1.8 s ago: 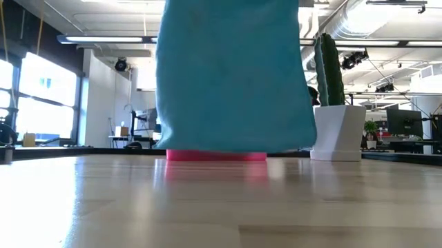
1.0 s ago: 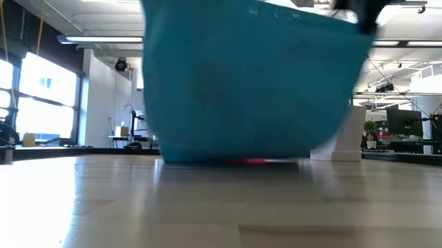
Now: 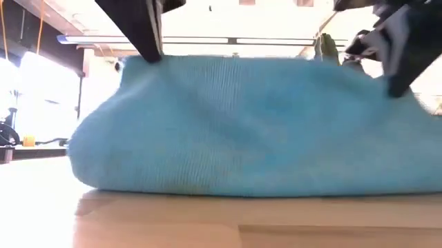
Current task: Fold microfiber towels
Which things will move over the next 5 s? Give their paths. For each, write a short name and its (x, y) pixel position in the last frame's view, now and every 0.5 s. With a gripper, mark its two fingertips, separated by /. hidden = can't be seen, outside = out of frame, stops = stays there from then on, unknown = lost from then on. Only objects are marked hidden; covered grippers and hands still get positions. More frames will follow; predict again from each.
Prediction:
blue microfiber towel: (259, 131) (256, 146) (254, 157) (252, 159) (252, 161) (254, 166) (254, 166) (256, 166) (251, 167) (225, 171) (223, 172)
robot's left gripper: (151, 61)/(151, 61) (178, 94)/(178, 94) (178, 128)/(178, 128) (179, 134)/(179, 134) (182, 135)/(182, 135) (174, 143)/(174, 149) (163, 156)/(155, 159) (160, 181)/(157, 184) (140, 185)/(137, 189) (105, 194)/(102, 197) (89, 197)/(85, 200)
robot's right gripper: (395, 97)/(395, 97) (338, 122)/(338, 122) (312, 137)/(312, 137) (312, 138)/(311, 137) (313, 143)/(309, 140) (319, 149)/(314, 146) (377, 144)/(371, 140) (342, 120)/(341, 120) (336, 121)/(341, 123) (342, 144)/(347, 145) (321, 156)/(324, 158)

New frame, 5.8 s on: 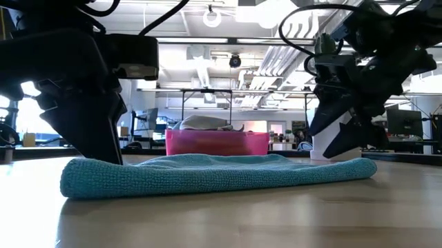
blue microfiber towel: (218, 173) (219, 173) (220, 173) (221, 173) (278, 172) (307, 150) (295, 152) (283, 153) (276, 164) stops
robot's left gripper: (109, 190)/(108, 192) (111, 189)/(109, 191) (112, 190)/(110, 191) (111, 186)/(109, 187) (91, 127)/(86, 124) (69, 119)/(61, 115) (70, 118)/(60, 116) (67, 124)/(56, 124) (43, 125)/(30, 125) (38, 128)/(24, 128) (41, 128)/(29, 127)
robot's right gripper: (311, 137)/(326, 158) (304, 158)/(321, 175) (288, 162)/(304, 177) (301, 172)/(305, 176) (330, 172)/(330, 172) (320, 111)/(320, 111) (280, 110)/(280, 110) (240, 131)/(240, 131) (213, 134)/(224, 132) (262, 115)/(265, 106) (302, 152)/(301, 144)

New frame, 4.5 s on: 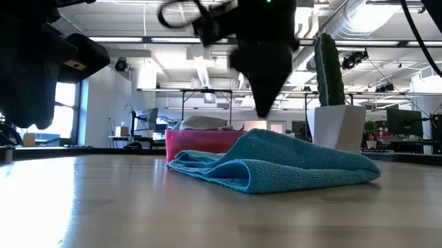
blue microfiber towel: (276, 164) (276, 165) (276, 166) (276, 166) (276, 166) (278, 161) (281, 150) (285, 138) (283, 125) (276, 109) (268, 93)
robot's left gripper: (38, 128)/(24, 128) (41, 128)/(29, 127) (58, 122)/(48, 120) (103, 97)/(94, 94) (152, 87)/(141, 82) (153, 88)/(139, 80) (152, 88)/(137, 79) (145, 85)/(123, 79) (214, 39)/(207, 36) (235, 54)/(235, 52) (217, 69)/(214, 68)
robot's right gripper: (262, 115)/(265, 106) (302, 152)/(301, 144) (261, 122)/(261, 118) (315, 124)/(311, 122) (299, 125)/(281, 129) (283, 179)/(262, 170) (256, 204)/(249, 187) (257, 182)/(257, 180) (251, 88)/(251, 88) (240, 50)/(240, 50) (248, 43)/(248, 43)

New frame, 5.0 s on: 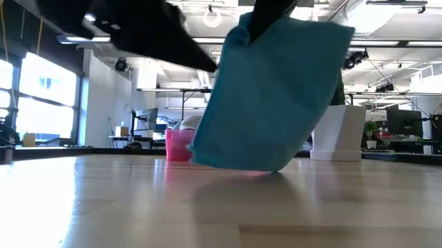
blue microfiber towel: (268, 93) (230, 87) (193, 81) (171, 86) (201, 117) (211, 120) (212, 121) stops
robot's left gripper: (217, 69)/(214, 68) (166, 98)/(160, 98) (142, 111)/(133, 111) (135, 118)/(126, 120) (111, 134)/(100, 137) (107, 138)/(96, 141) (107, 138)/(96, 141) (127, 129)/(118, 134) (128, 64)/(123, 65) outside outside
robot's right gripper: (248, 43)/(248, 43) (218, 56)/(218, 56) (184, 49)/(184, 49) (169, 53)/(169, 53) (217, 111)/(217, 111) (225, 113)/(225, 113) (224, 113)/(230, 114) (230, 72)/(237, 73) (274, 75)/(277, 74) (322, 56)/(324, 62) (335, 54)/(333, 62)

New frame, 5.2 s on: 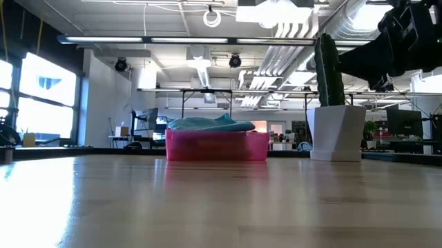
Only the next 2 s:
robot's left gripper: outside (106, 23)/(104, 16) (142, 27)/(141, 22) (160, 71)/(160, 70) (145, 67)/(145, 67)
robot's right gripper: (336, 59)/(333, 67) (346, 76)/(340, 84) (346, 82)/(342, 92) (347, 92)/(344, 101) (347, 92)/(344, 101)

